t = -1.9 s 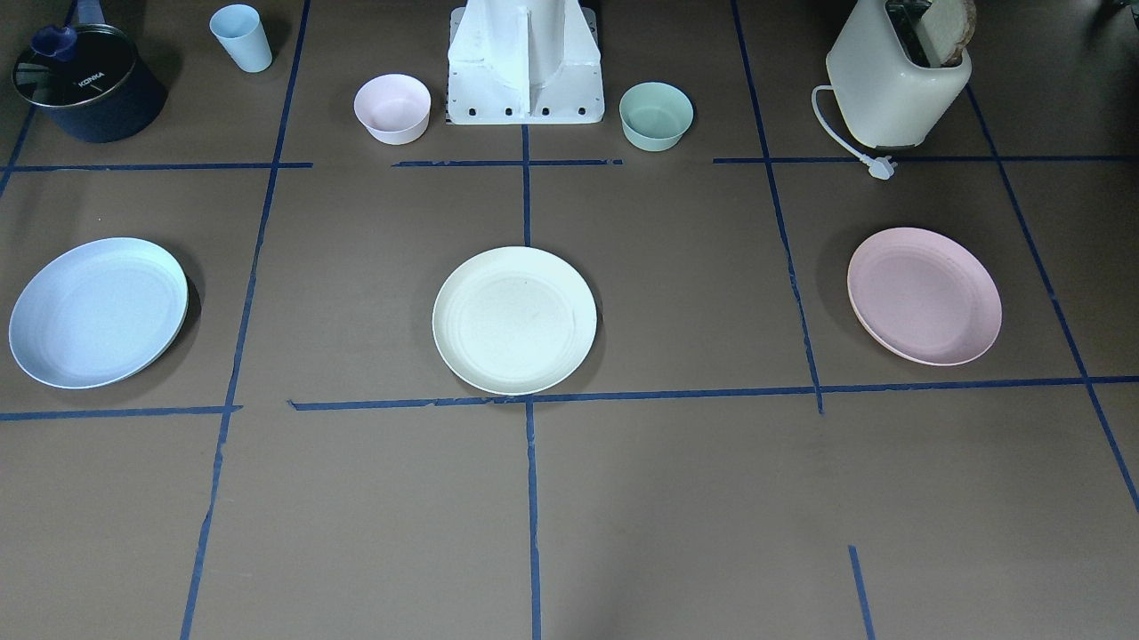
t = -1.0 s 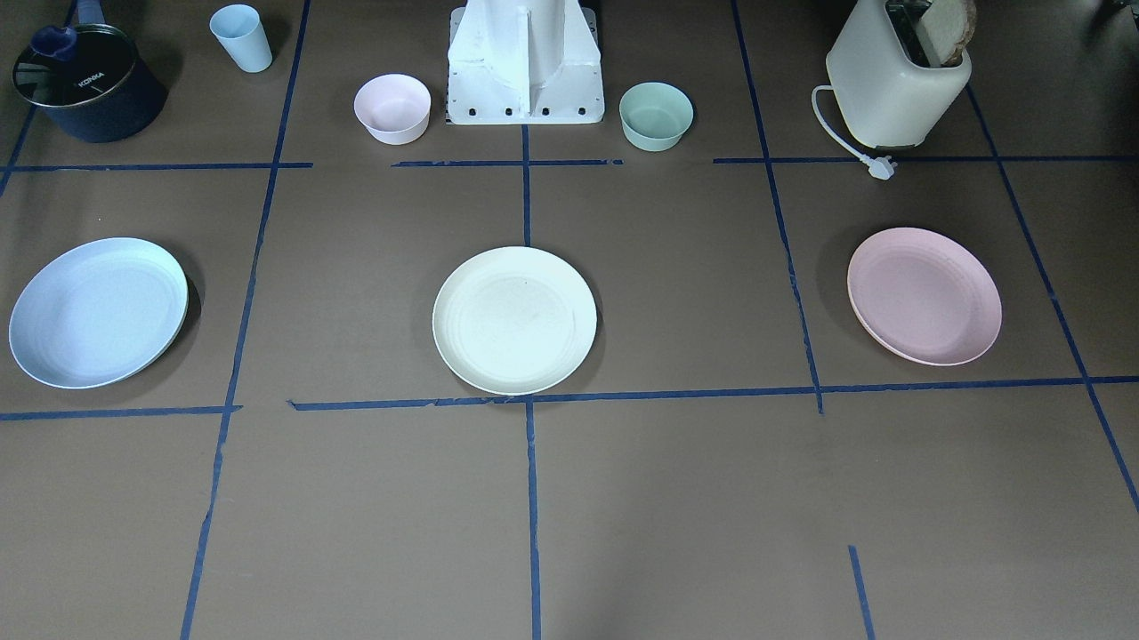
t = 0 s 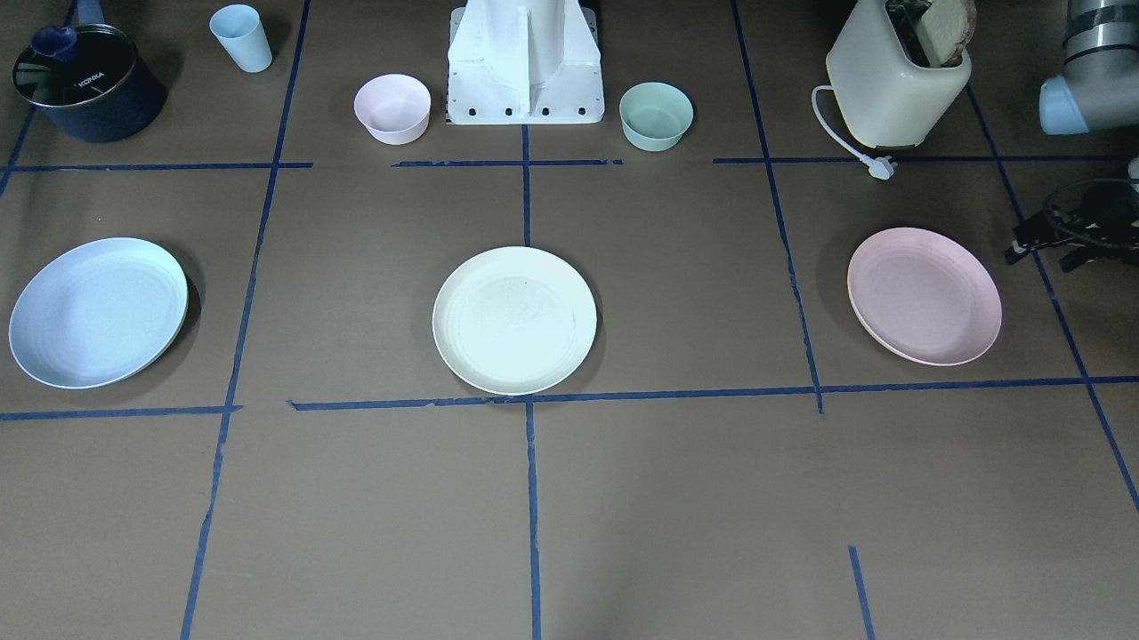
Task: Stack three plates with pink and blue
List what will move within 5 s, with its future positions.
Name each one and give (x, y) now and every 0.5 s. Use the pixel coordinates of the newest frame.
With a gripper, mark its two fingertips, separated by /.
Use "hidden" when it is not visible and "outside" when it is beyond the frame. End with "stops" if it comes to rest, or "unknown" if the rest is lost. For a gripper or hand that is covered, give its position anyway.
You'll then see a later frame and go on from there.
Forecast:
pink plate: (924, 297) (924, 297) (919, 298) (834, 311) (749, 325) (669, 324) (591, 321) (516, 318) stops
robot's left gripper: (1057, 268)/(1005, 261) (1008, 279)/(963, 279) (983, 282)/(966, 284) (958, 284)/(955, 284) (838, 304)/(836, 304) (666, 308)/(663, 309) (593, 294)/(590, 294) (598, 303)/(589, 303) (703, 316)/(649, 309) (926, 343)/(866, 328) outside/(1098, 255)

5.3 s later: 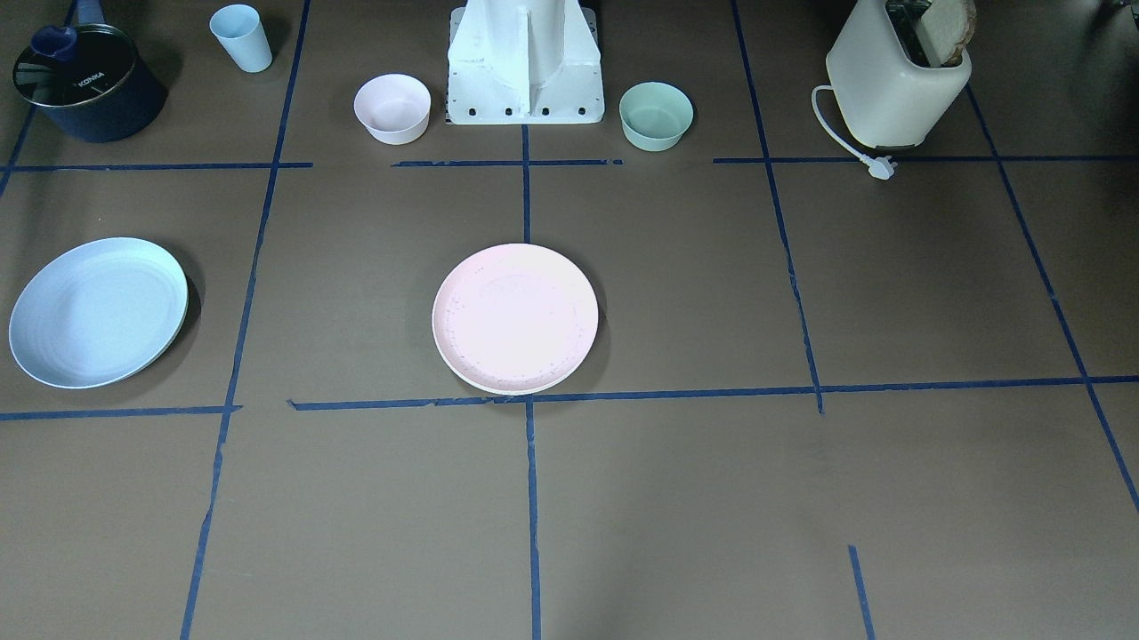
light blue plate: (98, 313) (98, 313) (98, 313) (98, 313) (132, 314) (196, 318) (336, 311) (476, 304) (512, 313) stops
robot's right gripper: outside outside (42, 314)/outside (38, 319)/(8, 320) (38, 319)/(34, 320) (110, 324)/(107, 324) (302, 313)/(299, 313) (419, 294)/(416, 294) (438, 302)/(433, 301) (417, 313)/(366, 309) (197, 365)/(119, 371)

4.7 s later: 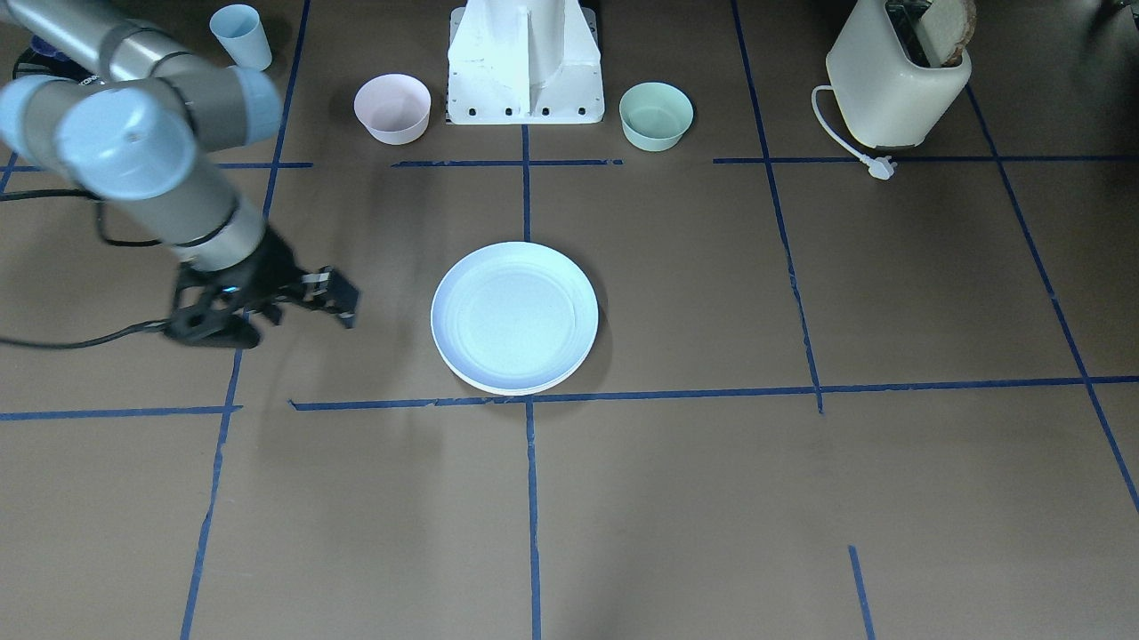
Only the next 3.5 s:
robot's right gripper: (354, 333)/(288, 331) (46, 375)/outside outside outside stops

